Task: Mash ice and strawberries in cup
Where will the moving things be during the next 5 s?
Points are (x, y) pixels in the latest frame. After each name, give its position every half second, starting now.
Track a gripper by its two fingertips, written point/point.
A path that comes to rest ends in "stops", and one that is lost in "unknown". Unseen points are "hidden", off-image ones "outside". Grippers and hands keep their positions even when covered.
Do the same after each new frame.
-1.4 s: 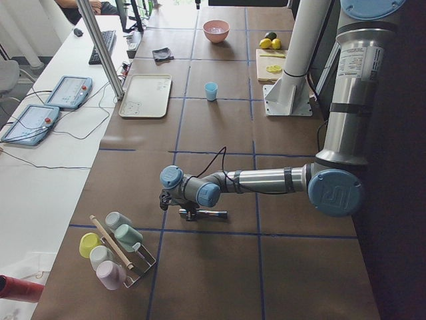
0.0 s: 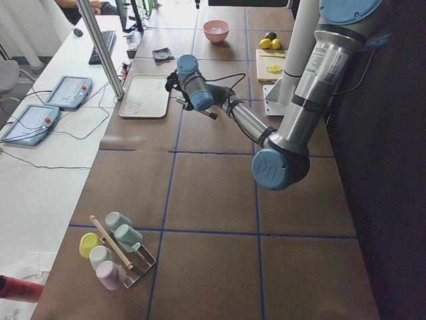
metal muddler with black tip: (197, 108) (201, 94) (205, 79) (209, 65) (210, 68) (211, 73) (211, 67) (211, 62) (202, 76) (191, 96) (186, 122)
robot's left gripper: (191, 110)/(193, 105) (193, 72)/(196, 68) (198, 60)/(202, 57) (205, 61)/(209, 59) (207, 66)/(211, 64) (208, 69)/(211, 67) (208, 70)/(211, 68) (209, 60)/(212, 58) (198, 53)/(202, 51) (181, 77)/(184, 74) (178, 125)/(180, 121)
robot's right gripper: (199, 11)/(200, 6) (199, 11)/(200, 6) (199, 11)/(200, 6) (199, 11)/(199, 6) (199, 11)/(199, 6) (199, 11)/(200, 6) (199, 11)/(200, 6) (199, 11)/(200, 6) (200, 11)/(201, 6) (202, 9)/(202, 4) (207, 5)/(207, 0)

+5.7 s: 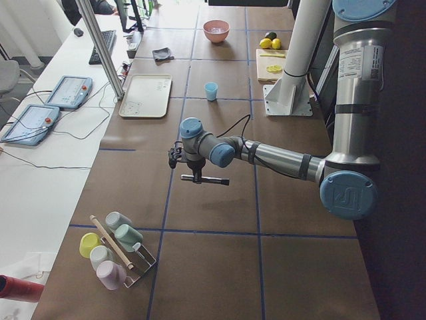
metal muddler with black tip: (205, 180) (208, 194) (210, 207) stops
robot's left gripper: (199, 182)/(199, 177) (206, 205)/(206, 200) (205, 211)/(205, 205) (205, 212)/(205, 207) (200, 211)/(202, 195) (187, 214)/(192, 194) (191, 217)/(193, 195) (201, 224)/(203, 200) (197, 221)/(198, 198) (194, 219)/(195, 196) (190, 219)/(192, 195)
robot's right gripper: (207, 5)/(207, 1) (206, 6)/(206, 2) (206, 6)/(206, 2) (206, 6)/(206, 2) (206, 6)/(206, 2) (206, 7)/(206, 3) (205, 9)/(206, 4) (206, 9)/(206, 4) (207, 10)/(207, 5) (218, 13)/(218, 8) (211, 9)/(211, 4)

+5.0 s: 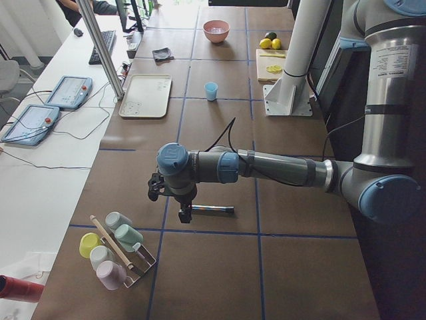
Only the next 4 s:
robot's left gripper: (190, 219)/(192, 195) (190, 221)/(194, 198) (195, 226)/(199, 202) (195, 225)/(199, 201) (194, 223)/(199, 200) (196, 226)/(201, 203) (197, 228)/(202, 205) (199, 233)/(202, 209) (199, 234)/(202, 209)

